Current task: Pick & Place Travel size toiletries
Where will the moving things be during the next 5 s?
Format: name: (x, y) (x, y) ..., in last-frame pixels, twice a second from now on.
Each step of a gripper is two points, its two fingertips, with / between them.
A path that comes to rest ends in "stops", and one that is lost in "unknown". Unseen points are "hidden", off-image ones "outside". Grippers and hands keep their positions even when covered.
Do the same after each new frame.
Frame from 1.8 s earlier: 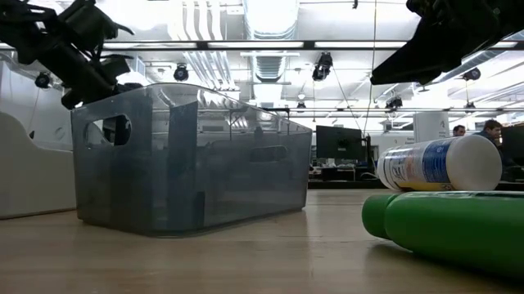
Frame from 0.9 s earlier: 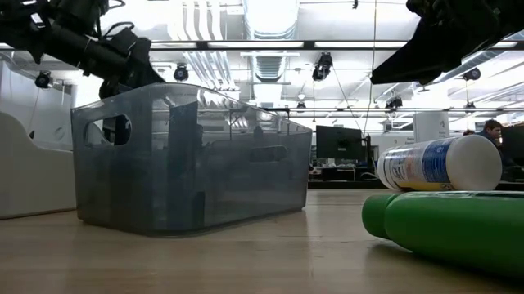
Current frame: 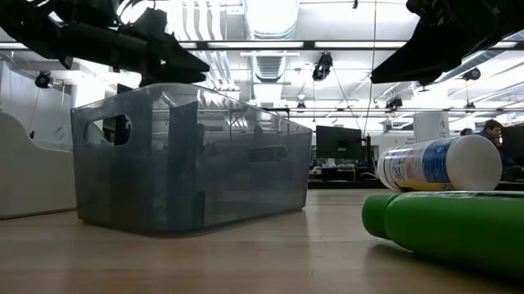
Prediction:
robot's left gripper: (204, 77)/(208, 69) (238, 59)/(241, 49) (275, 44)/(277, 32) (285, 45)/(288, 33) (286, 34)/(288, 19) stops
robot's right gripper: (372, 77)/(372, 80) (373, 75)/(371, 81) (373, 73)/(372, 83) (404, 79)/(397, 94) (522, 120)/(513, 136) outside outside outside outside (506, 113)/(506, 114) (406, 50)/(405, 50)

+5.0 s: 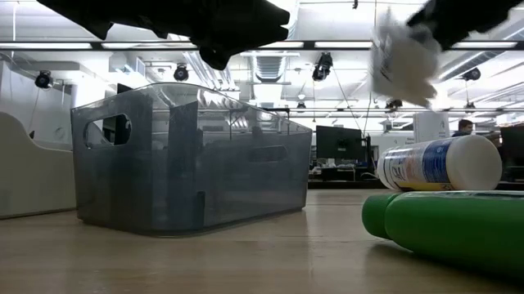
clear bag of white cotton: (404, 62) (344, 45) (310, 47) (320, 56) (314, 50) (308, 43) (301, 37) (289, 31) (277, 26) (261, 38) (239, 55)
robot's left gripper: (285, 32)/(286, 17) (286, 25)/(288, 8) (285, 28)/(288, 14) (283, 39)/(286, 26) (287, 26)/(289, 10) (288, 20)/(290, 8) (288, 19)/(288, 18) (287, 24)/(287, 24) (267, 11)/(267, 11) (252, 22)/(252, 22) (229, 46)/(229, 46)
robot's right gripper: (406, 50)/(405, 50) (348, 26)/(348, 26) (312, 29)/(312, 29) (320, 39)/(320, 39) (312, 21)/(312, 22) (302, 19)/(302, 20) (301, 19)/(301, 19) (305, 17)/(301, 26) (331, 18)/(320, 34) (338, 26)/(325, 43) (341, 31)/(327, 48)

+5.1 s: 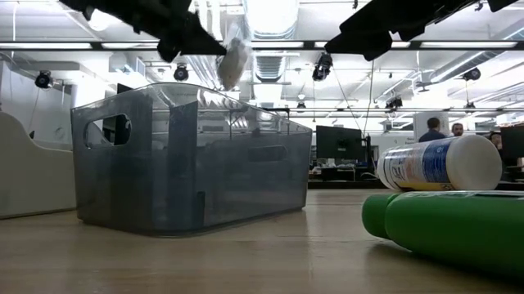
clear bag of white cotton: (234, 59) (206, 81) (178, 103) (121, 132) hidden hidden hidden hidden hidden hidden hidden
robot's left gripper: (225, 51)/(225, 51) (199, 87)/(199, 87) (170, 102)/(170, 102) (123, 117)/(123, 117) (116, 122)/(118, 123) (112, 121)/(121, 125) (124, 107)/(133, 109) (167, 69)/(172, 64) (200, 39)/(201, 29) (224, 22)/(221, 8) (243, 16)/(241, 1)
robot's right gripper: (342, 32)/(327, 49) (341, 35)/(328, 50) (341, 39)/(330, 51) (340, 41)/(331, 51) (338, 42)/(332, 49) (339, 41)/(331, 50) (341, 38)/(330, 52) (340, 39)/(330, 52) (348, 41)/(338, 56) (460, 109)/(437, 134) (497, 163)/(499, 170)

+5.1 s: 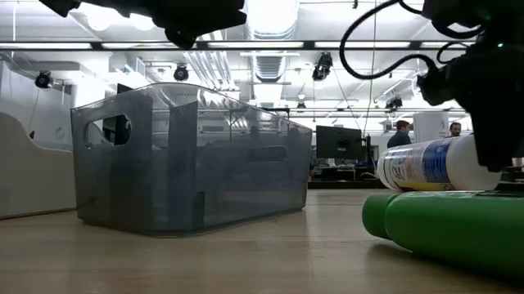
dark blue razor: hidden hidden hidden (433, 130) (386, 77) (340, 24) (313, 5) (271, 8) (171, 29) (76, 84) (54, 136)
robot's left gripper: (244, 18)/(242, 3) (244, 23)/(242, 9) (244, 22)/(242, 8) (239, 0)/outside outside outside outside (298, 11)/(299, 7) (179, 30)/(177, 27) (53, 114)/(46, 113) (18, 162)/(6, 162)
robot's right gripper: (487, 165)/(496, 171) (509, 210)/(519, 205) (510, 206)/(510, 205) (379, 107)/(379, 108) outside outside outside outside outside/(313, 14) (331, 24)/(325, 43) (359, 19)/(348, 46)

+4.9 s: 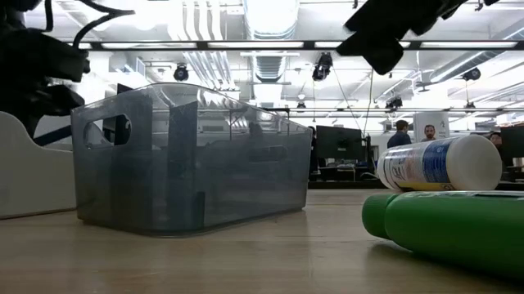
green bottle: (468, 231) (468, 231) (468, 231) (468, 231) (468, 231) (476, 229) (501, 218) (520, 211) (505, 160) (473, 95) (436, 55)
robot's left gripper: (17, 162)/(7, 161) (38, 160)/(12, 161) (94, 96)/(63, 88) (96, 82)/(62, 73) (82, 69)/(41, 53) (83, 61)/(40, 43) (86, 54)/(45, 34) (89, 50)/(48, 29) (112, 1)/outside outside outside
robot's right gripper: (346, 33)/(338, 52) outside/(363, 47) outside/(384, 54) (431, 32)/(425, 109) (473, 143)/(471, 191) (460, 235)/(476, 252) outside/(501, 221) outside/(518, 224) (507, 210)/(485, 200) (408, 70)/(400, 79) outside

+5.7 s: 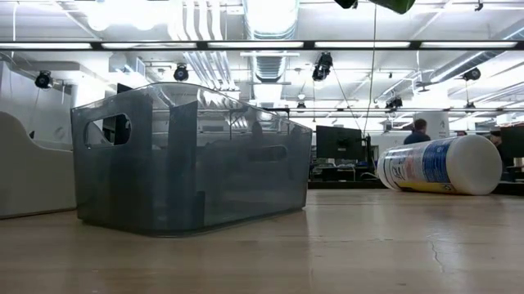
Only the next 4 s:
green bottle: (385, 0) (392, 0) (393, 0) hidden (382, 0) (282, 16) (257, 46) (231, 75) (205, 105)
robot's left gripper: outside outside outside outside outside outside (222, 13)/(219, 9) (217, 61)/(217, 59) (202, 88)/(202, 88)
robot's right gripper: outside outside outside outside outside outside/(322, 4) outside/(344, 12) outside/(360, 24) (369, 21)/(356, 39)

